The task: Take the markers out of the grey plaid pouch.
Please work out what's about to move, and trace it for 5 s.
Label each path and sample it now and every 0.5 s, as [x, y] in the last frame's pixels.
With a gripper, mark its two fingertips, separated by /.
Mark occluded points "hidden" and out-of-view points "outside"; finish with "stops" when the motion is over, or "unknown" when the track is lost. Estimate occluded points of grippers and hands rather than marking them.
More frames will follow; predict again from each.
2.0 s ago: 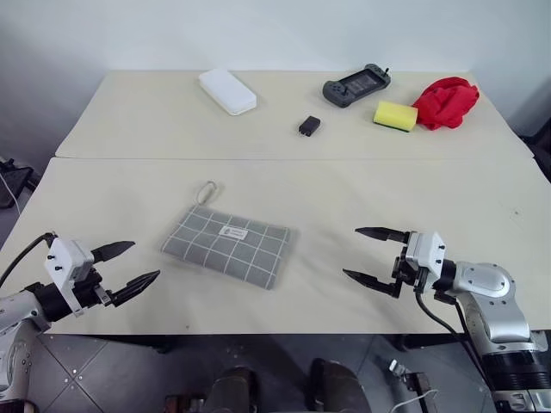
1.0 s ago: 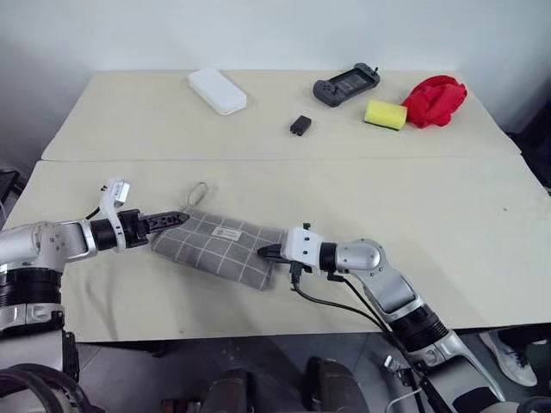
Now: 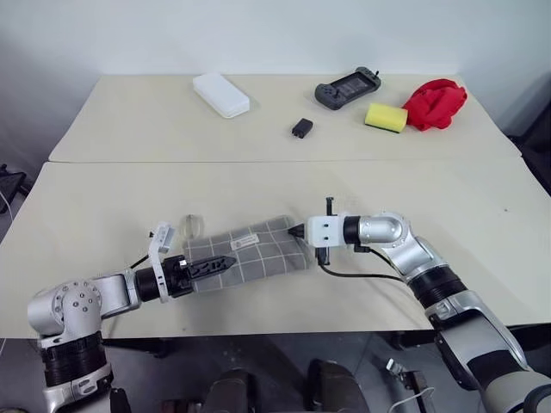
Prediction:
grey plaid pouch: [247, 254] [243, 255] [243, 255] [244, 231] [295, 208] [323, 221] [312, 212] [312, 209] [308, 209] [291, 211] [295, 212]
left gripper: [232, 262]/[237, 259] [205, 252]/[210, 250] [209, 256]/[213, 254] [214, 236]/[218, 234] [258, 210]/[263, 212] [285, 225]/[288, 231] [284, 224]/[287, 231] [284, 222]/[287, 230] [279, 220]/[284, 228] [259, 222]/[263, 225] [264, 221]/[269, 224]
right gripper: [287, 231]/[288, 233] [287, 232]/[288, 234] [287, 234]/[289, 235] [308, 224]/[307, 231] [369, 188]/[356, 213] [349, 168]/[341, 190] [289, 205]/[292, 208] [286, 200]/[290, 203] [305, 185]/[308, 189] [382, 161]/[386, 164] [398, 181]/[397, 183]

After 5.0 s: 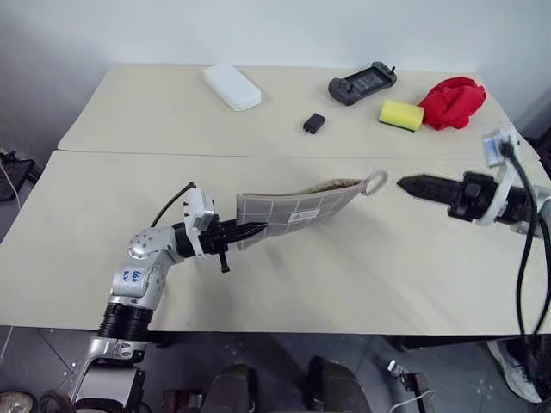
grey plaid pouch: [295, 212] [355, 232] [352, 242] [349, 245] [349, 246] [348, 248] [343, 248] [340, 244] [341, 238] [339, 231] [344, 232]
green highlighter: hidden hidden hidden hidden hidden hidden hidden hidden hidden [342, 237] [367, 186]
left gripper: [264, 221]/[269, 224] [307, 235]/[312, 238] [306, 239]/[310, 245] [305, 239]/[309, 245] [306, 240]/[311, 246] [310, 241]/[315, 248] [309, 243]/[313, 251] [307, 243]/[311, 252] [307, 241]/[311, 251] [306, 235]/[311, 241] [304, 238]/[309, 243]
right gripper: [398, 181]/[397, 183] [466, 198]/[462, 206] [390, 212]/[389, 216] [354, 231]/[354, 235] [342, 238]/[342, 245] [335, 241]/[338, 257] [323, 241]/[325, 260] [318, 239]/[321, 257] [324, 238]/[325, 248] [343, 231]/[343, 242] [355, 175]/[352, 189]

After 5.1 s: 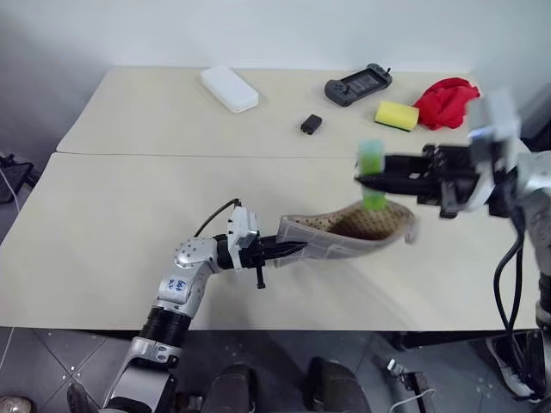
grey plaid pouch: [345, 232] [348, 240] [349, 237] [349, 237] [347, 238] [343, 241] [339, 243] [336, 243] [337, 246] [328, 246] [336, 239]
green highlighter: [372, 176] [426, 193] [461, 234] [462, 247] [459, 248] hidden hidden hidden hidden hidden hidden
left gripper: [304, 238]/[308, 244] [304, 241]/[308, 246] [305, 239]/[310, 245] [306, 238]/[310, 244] [306, 239]/[310, 245] [306, 241]/[310, 247] [306, 241]/[310, 248] [306, 241]/[310, 248] [304, 244]/[308, 252] [300, 246]/[305, 255] [301, 242]/[305, 250]
right gripper: [357, 163]/[354, 179] [415, 180]/[402, 192] [452, 214]/[429, 229] [418, 194]/[410, 210] [365, 222]/[366, 231] [337, 240]/[339, 249] [324, 241]/[327, 253] [316, 241]/[319, 256] [315, 243]/[318, 259] [307, 245]/[308, 254] [322, 238]/[323, 247]

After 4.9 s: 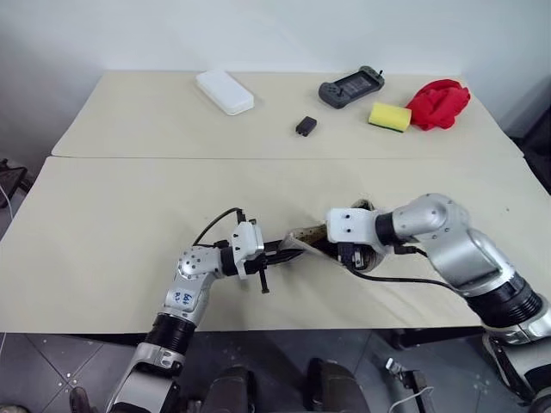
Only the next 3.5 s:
grey plaid pouch: [336, 239] [339, 237] [341, 237] [325, 234] [277, 219] [175, 178] [149, 215] [161, 210]
black and red marker: hidden [343, 241] [361, 184] [422, 222] [424, 254] [423, 251] [424, 255] [417, 252]
left gripper: [300, 243]/[305, 250] [302, 242]/[307, 248] [301, 242]/[306, 248] [287, 239]/[291, 245] [246, 229]/[250, 232] [160, 198]/[164, 194] [132, 239]/[136, 237] [118, 240]/[144, 272]
right gripper: [318, 241]/[319, 249] [339, 229]/[340, 242] [350, 166]/[348, 177] [407, 205]/[403, 210] [401, 222]/[393, 237] [384, 182]/[369, 219] [379, 188]/[363, 231] [387, 206]/[375, 249]

